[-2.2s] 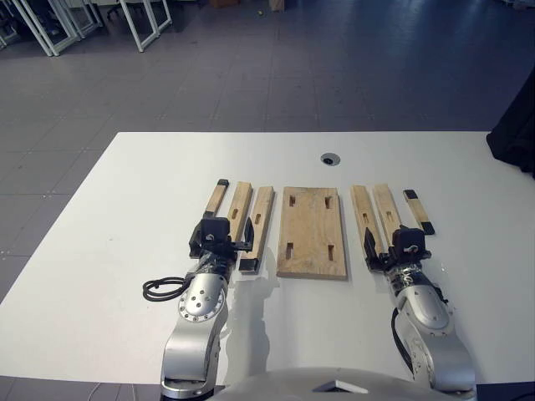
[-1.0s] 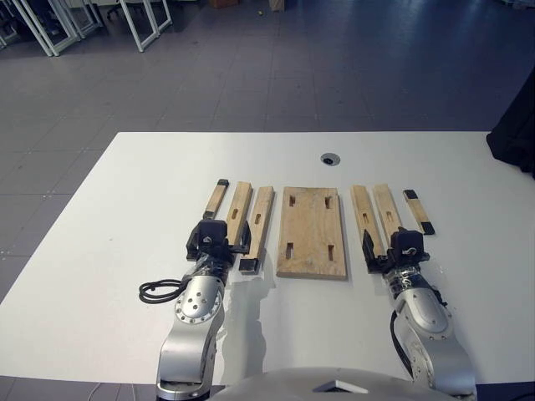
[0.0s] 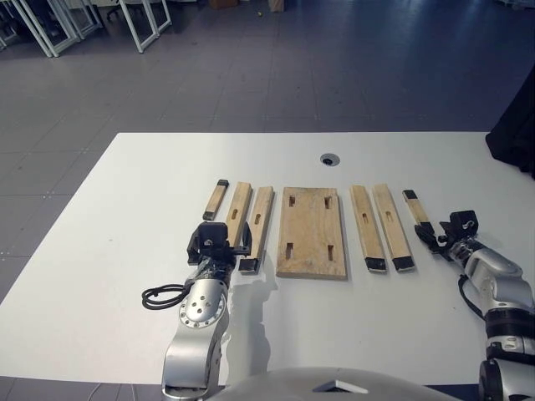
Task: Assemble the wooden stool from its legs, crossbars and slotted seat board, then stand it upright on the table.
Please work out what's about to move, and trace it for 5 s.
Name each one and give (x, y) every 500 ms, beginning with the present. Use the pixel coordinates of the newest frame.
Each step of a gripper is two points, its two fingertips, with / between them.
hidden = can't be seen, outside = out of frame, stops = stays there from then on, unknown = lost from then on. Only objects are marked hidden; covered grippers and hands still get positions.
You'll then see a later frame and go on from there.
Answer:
short wooden crossbar with black ends: (419, 212) (390, 166) (355, 109) (281, 156) (276, 163) (275, 159) (235, 184) (223, 186) (224, 193) (222, 199) (218, 201)
left gripper: (201, 223)/(247, 221) (241, 174)/(264, 179) (291, 114)/(285, 127) (274, 106)/(271, 130) (279, 126)/(277, 137) (274, 126)/(273, 134) (224, 152)/(234, 156) (210, 156)/(222, 159) (211, 164)/(222, 166) (210, 171)/(221, 172) (208, 175)/(218, 176)
right gripper: (415, 226)/(441, 222) (390, 183)/(411, 179) (355, 130)/(376, 124) (286, 177)/(303, 167) (280, 182)/(296, 172) (281, 189)/(303, 175) (300, 213)/(330, 198) (303, 220)/(333, 205) stops

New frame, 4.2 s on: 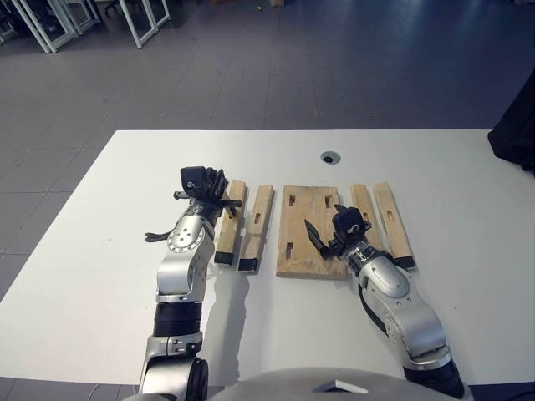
short wooden crossbar with black ends: (225, 197) (221, 199) (217, 202) (226, 206) (230, 207) (229, 206) (192, 222) (192, 222) (194, 221) (228, 154) (260, 111)
slotted wooden leg with black tip: (231, 223) (228, 224) (226, 224) (234, 231) (236, 232) (236, 232) (221, 228) (221, 228) (225, 225) (258, 162) (296, 125)
left gripper: (211, 169)/(222, 170) (210, 173)/(220, 174) (208, 176)/(217, 177) (217, 180)/(225, 182) (206, 178)/(244, 178) (209, 104)/(246, 108) (223, 128)/(252, 129) (196, 227)/(231, 230) (208, 247)/(229, 247) (236, 194)/(260, 192) (263, 164)/(287, 166)
right gripper: (305, 219)/(335, 205) (305, 218)/(336, 204) (306, 218)/(337, 203) (308, 212)/(339, 198) (306, 211)/(337, 197) (304, 211)/(336, 198) (309, 210)/(341, 198) (311, 217)/(343, 205) (328, 195)/(361, 188) (324, 158)/(333, 162) (308, 140)/(316, 154)

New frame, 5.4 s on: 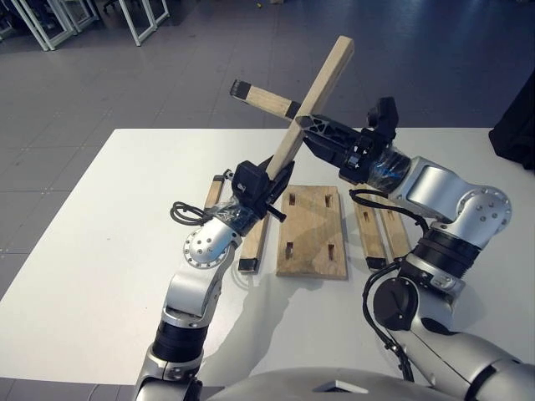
short wooden crossbar with black ends: (267, 101) (285, 103) (303, 105) (336, 96) (380, 79) (384, 76) (385, 77) (349, 143) (326, 170) (318, 176) (314, 184)
slotted wooden leg with black tip: (307, 116) (323, 121) (339, 127) (370, 119) (411, 103) (415, 102) (415, 103) (387, 157) (365, 179) (356, 184) (353, 190)
wooden seat board with four slots: (311, 232) (311, 232) (311, 232) (311, 232) (311, 232) (311, 232) (309, 234) (297, 247) (293, 255) stops
left gripper: (272, 157)/(294, 161) (283, 158)/(304, 167) (295, 160)/(313, 173) (291, 176)/(312, 191) (278, 203)/(305, 218) (268, 240)/(290, 253) (276, 246)/(289, 258) (262, 255)/(273, 265) (254, 258)/(264, 267) stops
right gripper: (297, 119)/(304, 139) (302, 126)/(308, 142) (308, 132)/(312, 145) (330, 127)/(336, 138) (364, 114)/(374, 124) (365, 109)/(375, 120) (365, 109)/(375, 120) (345, 177)/(354, 173) (329, 202)/(336, 194) (324, 207)/(329, 198) (321, 215)/(327, 203)

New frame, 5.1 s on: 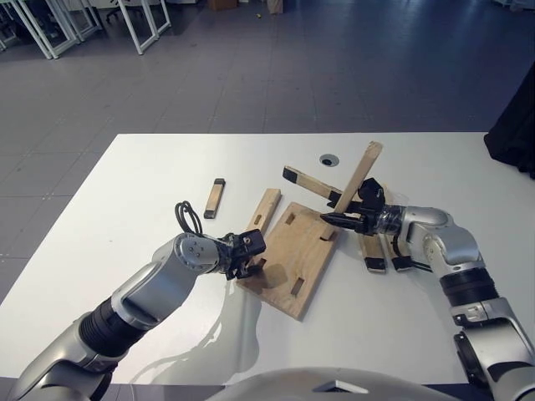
short wooden crossbar with black ends: (313, 185) (323, 184) (322, 184) (318, 189) (323, 187) (327, 185) (327, 185) (324, 185) (302, 187) (293, 188) (293, 188)
slotted wooden leg with black tip: (352, 192) (361, 192) (360, 192) (357, 195) (362, 196) (365, 196) (365, 196) (363, 194) (340, 180) (331, 175) (331, 175)
slotted wooden leg with black tip: (393, 226) (393, 226) (393, 226) (393, 226) (393, 226) (393, 226) (395, 226) (392, 224) (354, 109) (296, 87) (241, 125)
wooden seat board with four slots: (292, 258) (295, 258) (295, 259) (295, 259) (296, 258) (297, 258) (297, 258) (299, 259) (310, 263) (314, 265) (314, 265)
left gripper: (253, 258)/(262, 267) (257, 257)/(267, 267) (257, 258)/(266, 267) (257, 258)/(266, 267) (248, 234)/(267, 249) (232, 211)/(256, 228) (214, 250)/(237, 266) (237, 258)/(252, 261) (272, 203)/(275, 218) (283, 171)/(283, 187) (280, 158)/(278, 168)
right gripper: (320, 216)/(327, 205) (343, 232)/(353, 206) (411, 118)/(450, 99) (344, 94)/(380, 101) (385, 174)/(420, 180) (390, 244)/(423, 245) (391, 251)/(414, 247) (390, 244)/(410, 241) (367, 162)/(394, 152) (331, 162)/(357, 146) (298, 206)/(319, 184)

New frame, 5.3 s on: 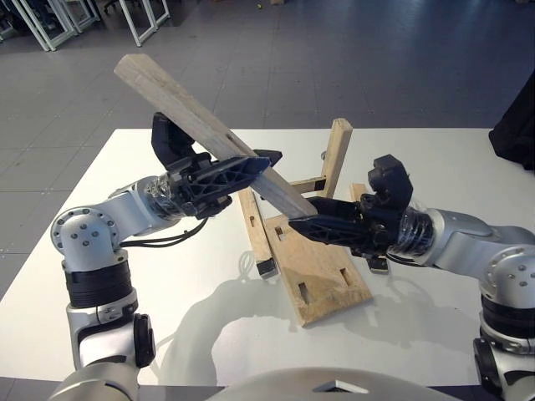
short wooden crossbar with black ends: (293, 188) (293, 188) (293, 188) (291, 189) (290, 189) (288, 188) (287, 185) (296, 195) (288, 185) (281, 175) (286, 174)
slotted wooden leg with black tip: (331, 175) (331, 175) (330, 175) (329, 175) (327, 176) (326, 174) (324, 171) (337, 184) (326, 173) (316, 162) (321, 162)
slotted wooden leg with black tip: (222, 144) (210, 162) (209, 176) (222, 184) (235, 192) (240, 193) (240, 189) (250, 194) (247, 185) (245, 176) (250, 176)
wooden seat board with four slots: (314, 265) (314, 265) (314, 265) (313, 266) (312, 267) (311, 265) (310, 261) (313, 273) (308, 261) (303, 248) (305, 247)
left gripper: (282, 154)/(270, 161) (259, 168)/(258, 180) (247, 180)/(254, 194) (252, 188)/(260, 203) (258, 195)/(267, 211) (259, 196)/(269, 212) (257, 191)/(268, 206) (265, 198)/(277, 216) (262, 190)/(273, 206) (259, 182)/(270, 196) (264, 182)/(275, 197)
right gripper: (288, 222)/(308, 198) (308, 275)/(322, 244) (319, 306)/(329, 270) (316, 302)/(327, 267) (313, 298)/(325, 264) (311, 296)/(324, 262) (311, 295)/(324, 261) (311, 296)/(324, 262) (311, 296)/(323, 262) (310, 296)/(322, 262) (295, 181)/(307, 170)

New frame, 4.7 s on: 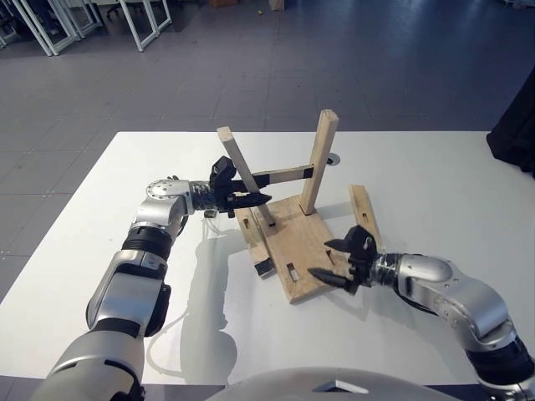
short wooden crossbar with black ends: (283, 175) (288, 174) (297, 174) (288, 176) (291, 182) (304, 184) (308, 183) stops
short wooden crossbar with black ends: (214, 198) (214, 198) (214, 198) (214, 198) (214, 198) (214, 198) (214, 198) (214, 198) (215, 198) (216, 198) (252, 138)
slotted wooden leg with black tip: (318, 163) (323, 161) (331, 160) (324, 162) (328, 168) (342, 173) (347, 174) stops
slotted wooden leg with black tip: (247, 177) (252, 175) (261, 175) (252, 176) (255, 180) (267, 179) (271, 176) stops
wooden seat board with four slots: (303, 248) (307, 246) (311, 243) (304, 247) (305, 253) (312, 255) stops
left gripper: (261, 183)/(272, 197) (267, 181)/(277, 196) (273, 181)/(283, 195) (265, 183)/(276, 198) (266, 188)/(278, 203) (272, 189)/(280, 212) (226, 168)/(243, 186) (197, 167)/(219, 176) (202, 187)/(220, 192) (206, 207)/(221, 207) (235, 159)/(255, 164)
right gripper: (308, 270)/(324, 243) (286, 121)/(297, 121) (269, 163)/(278, 162) (300, 167)/(309, 165) (317, 218)/(323, 211) (310, 273)/(316, 263) (309, 266)/(316, 257) (312, 247)/(320, 240) (315, 231)/(323, 224) (317, 214)/(326, 207) (296, 154)/(303, 158)

